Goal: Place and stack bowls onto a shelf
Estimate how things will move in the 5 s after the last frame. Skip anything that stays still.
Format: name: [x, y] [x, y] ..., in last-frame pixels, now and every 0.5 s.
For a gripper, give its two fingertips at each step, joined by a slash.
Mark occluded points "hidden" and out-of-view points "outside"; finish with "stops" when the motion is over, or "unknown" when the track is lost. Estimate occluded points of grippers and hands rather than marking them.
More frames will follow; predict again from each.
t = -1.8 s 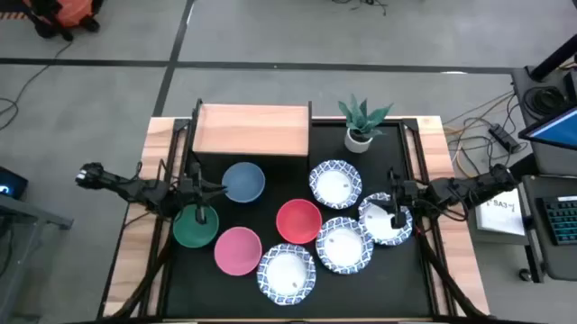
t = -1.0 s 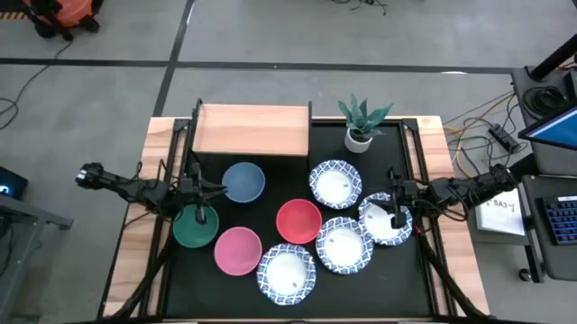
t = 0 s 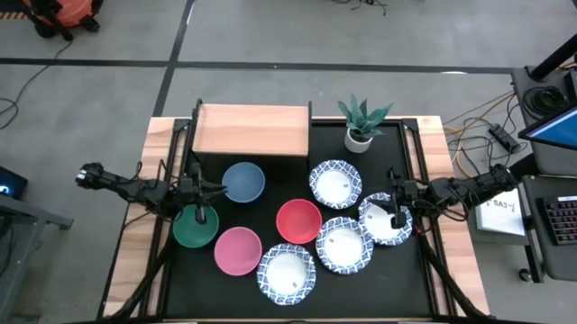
blue-patterned white bowl: [335, 184] [335, 184] [335, 184] [335, 184] [335, 184] [335, 184] [335, 184] [334, 185] [331, 186] [323, 181] [300, 159]
left gripper: [227, 187]/[227, 190] [227, 187]/[227, 190] [220, 183]/[220, 185] [213, 178]/[213, 181] [213, 174]/[213, 176] [212, 168]/[212, 170] stops
right gripper: [370, 200]/[370, 202] [370, 200]/[370, 202] [369, 185]/[368, 191] [369, 171]/[367, 180] [351, 183]/[349, 195] [340, 189]/[339, 206] [339, 193]/[338, 209] [339, 195]/[338, 207] [338, 193]/[338, 202] [334, 187]/[334, 193] [313, 172]/[313, 176]

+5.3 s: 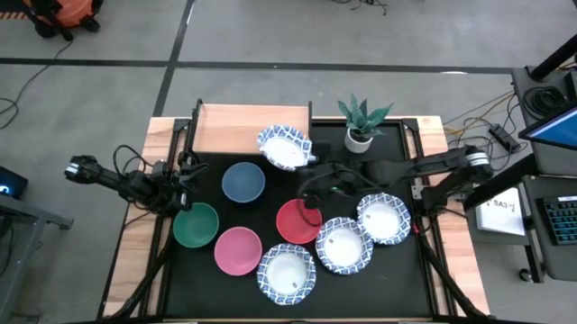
blue-patterned white bowl: [286, 148] [286, 135] [284, 135] [283, 135] [282, 132] [281, 126] [280, 121] stops
left gripper: [209, 165]/[209, 167] [209, 165]/[209, 167] [209, 165]/[209, 167] [209, 165]/[209, 167] [211, 165]/[211, 168] [214, 166]/[214, 169] [216, 167]/[216, 170] [229, 180]/[228, 191] [242, 192]/[240, 212] [242, 190]/[237, 213] [242, 191]/[240, 209]
right gripper: [297, 167]/[298, 171] [289, 151]/[290, 156] [294, 148]/[293, 154] [296, 144]/[293, 156] [299, 150]/[296, 165] [305, 164]/[302, 179] [310, 177]/[307, 193] [330, 184]/[329, 200] [351, 190]/[350, 206] [356, 189]/[355, 205] [356, 189]/[355, 205]

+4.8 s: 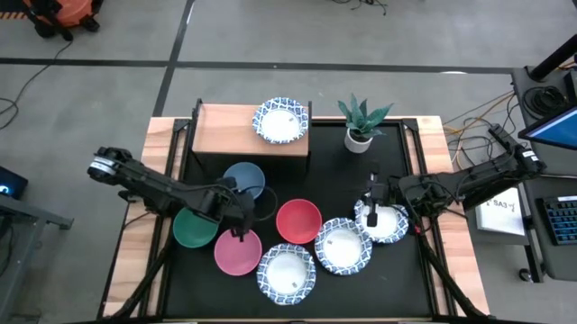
blue bowl: [243, 183] [245, 185] [247, 189] [242, 172] [230, 133] [225, 119] [225, 120] [225, 121] [225, 127] [225, 133] [225, 135]
left gripper: [243, 190]/[239, 212] [242, 194]/[241, 208] [243, 200]/[243, 207] [238, 185]/[238, 189] [227, 147]/[227, 151] [224, 132]/[225, 136] [225, 133]/[225, 137] [225, 134]/[226, 138] [225, 140]/[225, 146] [223, 146]/[224, 153] [219, 145]/[219, 158]

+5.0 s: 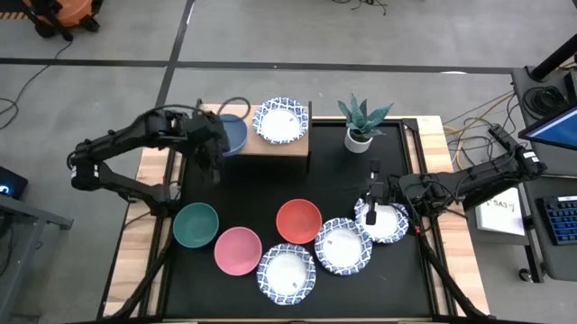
blue bowl: [225, 135] [225, 133] [227, 126] stops
green bowl: [196, 225] [196, 225] [196, 225] [196, 225] [196, 225] [196, 225] [196, 224] [198, 219] [207, 193] [226, 141] [223, 112]
left gripper: [218, 145]/[219, 157] [225, 152]/[225, 158] [227, 151]/[228, 160] [215, 193]/[212, 206] [206, 228]/[198, 246] [203, 235]/[195, 252] [201, 238]/[196, 248] [199, 236]/[197, 241] [206, 210]/[204, 215] [222, 157]/[222, 162] [224, 128]/[225, 132]

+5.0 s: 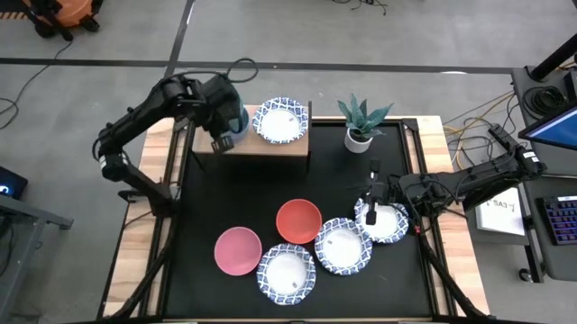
left gripper: [224, 128]/[225, 132] [227, 129]/[228, 133] [228, 131]/[229, 136] [228, 130]/[230, 137] [228, 129]/[230, 137] [229, 128]/[232, 135] [230, 127]/[233, 134] [232, 126]/[236, 135] [233, 125]/[237, 135] [226, 125]/[226, 145] [225, 125]/[222, 150]

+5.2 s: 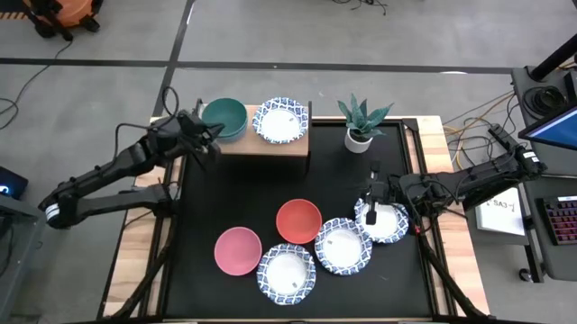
blue-patterned white bowl: [344, 246] [344, 246] [344, 246] [344, 246] [344, 246] [344, 242] [345, 245] [323, 207] [294, 150] [284, 122] [282, 118]
left gripper: [225, 124]/[222, 150] [236, 156]/[236, 159] [256, 193]/[256, 197] [262, 201]/[262, 204] [262, 201]/[262, 204] [262, 201]/[262, 204] [262, 190]/[262, 193] [254, 175]/[254, 178] [245, 165]/[245, 168] stops
right gripper: [352, 188]/[352, 204] [334, 192]/[338, 205] [340, 201]/[343, 216] [341, 209]/[343, 227] [343, 215]/[344, 229] [345, 218]/[345, 224] [347, 219]/[348, 225] [331, 182]/[333, 188] [307, 131]/[310, 136] [296, 106]/[299, 112] [295, 103]/[298, 109]

